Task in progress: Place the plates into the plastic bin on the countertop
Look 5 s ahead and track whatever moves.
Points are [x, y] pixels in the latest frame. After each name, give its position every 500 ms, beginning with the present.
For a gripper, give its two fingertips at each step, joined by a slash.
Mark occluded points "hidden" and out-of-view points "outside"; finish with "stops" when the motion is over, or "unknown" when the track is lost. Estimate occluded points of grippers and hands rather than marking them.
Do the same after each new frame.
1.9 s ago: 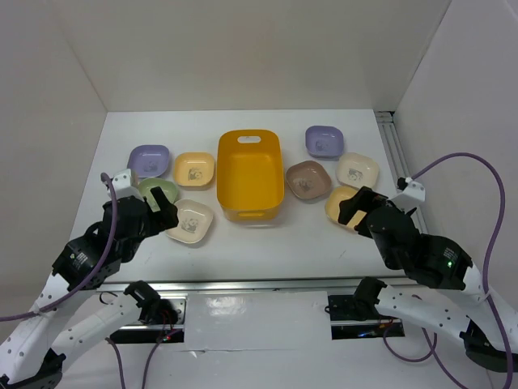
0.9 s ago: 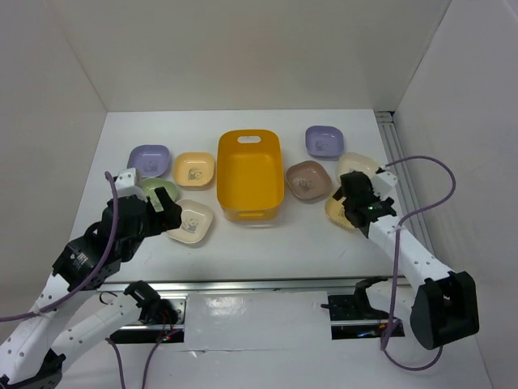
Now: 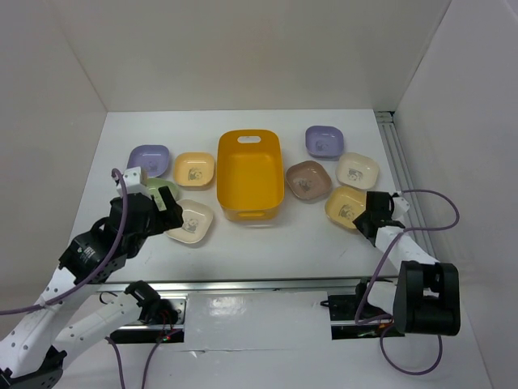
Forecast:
yellow square plate: [346, 207] [352, 200] [314, 161] [251, 143] [243, 154] [250, 165] [252, 168] stops
brown square plate: [308, 180] [308, 180] [308, 180] [308, 180] [308, 180] [308, 180] [308, 180] [308, 180] [306, 179] [301, 189] [309, 159]
robot's right gripper: [360, 223]/[366, 229] [365, 227]/[365, 227] [355, 179]/[355, 179] [268, 150]/[268, 150] [264, 162]/[264, 162] [248, 163]/[263, 167] [255, 146]/[281, 151] [314, 174]/[335, 182] [314, 188]/[330, 196] [321, 194]/[322, 195] [337, 167]/[338, 167]

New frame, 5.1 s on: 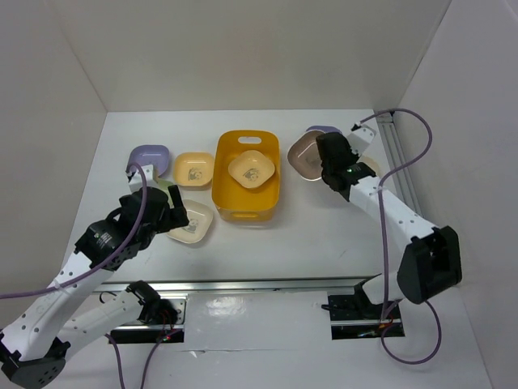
brown square plate: [310, 156] [259, 140] [241, 153] [245, 162] [252, 169] stops
cream square plate: [189, 221] [189, 221] [189, 221] [189, 221] [189, 221] [189, 221] [189, 222] [188, 224] [189, 234] [190, 204] [229, 167]
robot's left gripper: [154, 216]/[184, 209] [154, 215]/[185, 209] [154, 215]/[185, 209] [154, 215]/[184, 209] [155, 216]/[185, 210] [174, 233]/[201, 225] [171, 241]/[194, 226] [174, 247]/[181, 240] [173, 251]/[173, 251] [172, 217]/[172, 217] [217, 169]/[217, 169]
robot's right gripper: [337, 160]/[338, 161] [283, 137]/[284, 137] [265, 151]/[266, 152] [268, 159]/[269, 160] [250, 153]/[275, 159] [253, 137]/[282, 139] [262, 161]/[289, 159] [263, 164]/[289, 161] [263, 163]/[289, 161] [273, 156]/[299, 156] [307, 139]/[336, 146]

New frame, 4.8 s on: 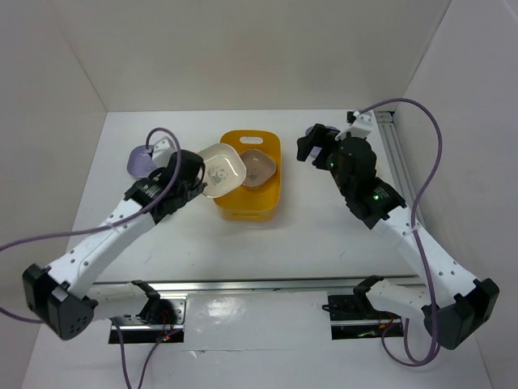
cream square plate: [219, 170] [242, 162] [253, 163] [252, 167] stops
green square plate: [154, 198] [154, 198] [154, 198] [154, 198] [154, 198] [154, 198] [152, 201] [159, 174] [205, 152] [245, 157] [250, 164]
robot's left gripper: [198, 183]/[198, 182] [237, 166]/[237, 166] [233, 173]/[248, 158] [199, 164]/[219, 144] [138, 215]/[148, 190] [145, 225]/[153, 203] [145, 217]/[145, 217] [139, 197]/[139, 197] [205, 158]/[205, 158] [236, 161]/[236, 161] [231, 178]/[244, 161]
robot's right gripper: [300, 139]/[328, 145] [312, 143]/[340, 151] [310, 147]/[337, 154] [306, 153]/[333, 159] [297, 165]/[322, 169] [292, 166]/[317, 169] [291, 168]/[315, 170] [290, 168]/[315, 171] [302, 155]/[328, 160] [310, 158]/[336, 164] [314, 158]/[340, 165]

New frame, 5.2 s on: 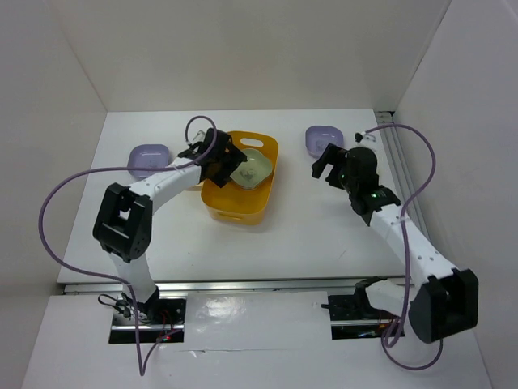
cream square plate: hidden [358, 171] [358, 173] [349, 182] [297, 151] [244, 161] [237, 165] [246, 166] stops
purple square plate: [325, 142] [325, 142] [325, 142] [325, 142] [325, 142] [325, 142] [325, 142] hidden [325, 142] [325, 142] [328, 132]
robot's left gripper: [230, 178]/[245, 160] [219, 163]/[238, 145] [178, 197]/[199, 180] [170, 200]/[192, 183] [167, 209]/[189, 192] [163, 215]/[184, 197] [161, 217]/[183, 199] [160, 220]/[182, 202] [164, 223]/[185, 205] stops
robot's right gripper: [314, 165]/[338, 174] [320, 167]/[344, 175] [330, 174]/[340, 177] [337, 175]/[337, 175] [270, 117]/[270, 117] [229, 148]/[229, 148] [209, 140]/[235, 145] [268, 117]/[295, 123] [299, 117]/[323, 120] [305, 145]/[315, 145] [314, 131]/[314, 131]

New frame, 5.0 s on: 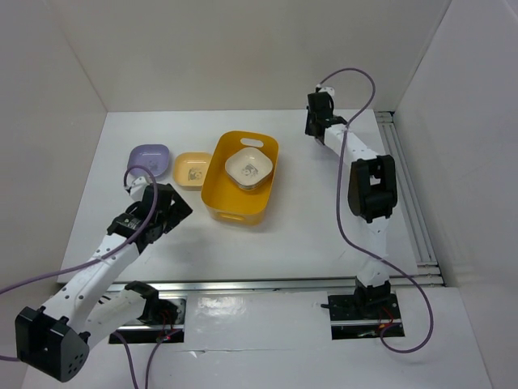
purple square plate: [328, 131] [267, 104] [248, 150] [248, 164] stops
purple square plate: [149, 161] [149, 161] [149, 161] [149, 161] [149, 161] [149, 161] [149, 161] [148, 163] [189, 131] [241, 142] [248, 164]
robot's left gripper: [165, 225]/[187, 208] [167, 228]/[188, 212] [166, 231]/[187, 214] [166, 231]/[188, 214] [150, 224]/[167, 204] [143, 196]/[155, 174] [148, 185]/[151, 175] [142, 182]/[143, 181] [185, 152]/[186, 151] [225, 158]/[226, 157] [210, 162]/[227, 143]
robot's right gripper: [314, 129]/[314, 129] [248, 110]/[248, 110] [231, 159]/[231, 159] [229, 178]/[247, 158] [220, 178]/[240, 154] [238, 212]/[256, 188] [232, 226]/[247, 198] [233, 225]/[249, 198] [260, 192]/[289, 183] [274, 183]/[305, 182] [275, 184]/[306, 183]

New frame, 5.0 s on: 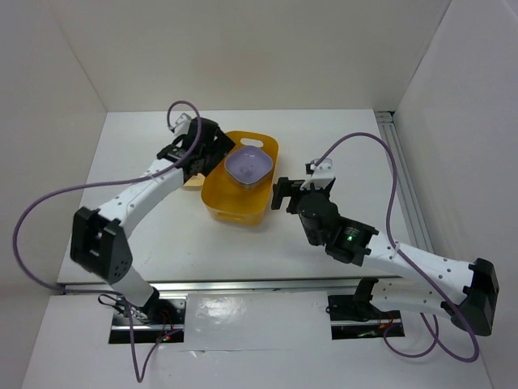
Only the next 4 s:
yellow square plate: [193, 169] [193, 169] [190, 164] [182, 157] [181, 156] [232, 142] [250, 154] [249, 162] [248, 163]
robot's left gripper: [214, 163]/[231, 144] [164, 168]/[176, 147] [172, 180]/[176, 173] [174, 174]/[174, 174] [161, 167]/[161, 167] [222, 163]/[222, 163] [239, 167]/[241, 163] [226, 176]/[238, 151] [188, 214]/[210, 198]
robot's right gripper: [275, 184]/[306, 183] [269, 189]/[298, 184] [266, 194]/[295, 187] [269, 195]/[297, 188] [271, 194]/[299, 188] [278, 189]/[306, 186] [287, 188]/[316, 186] [289, 187]/[318, 186] [299, 181]/[330, 181]

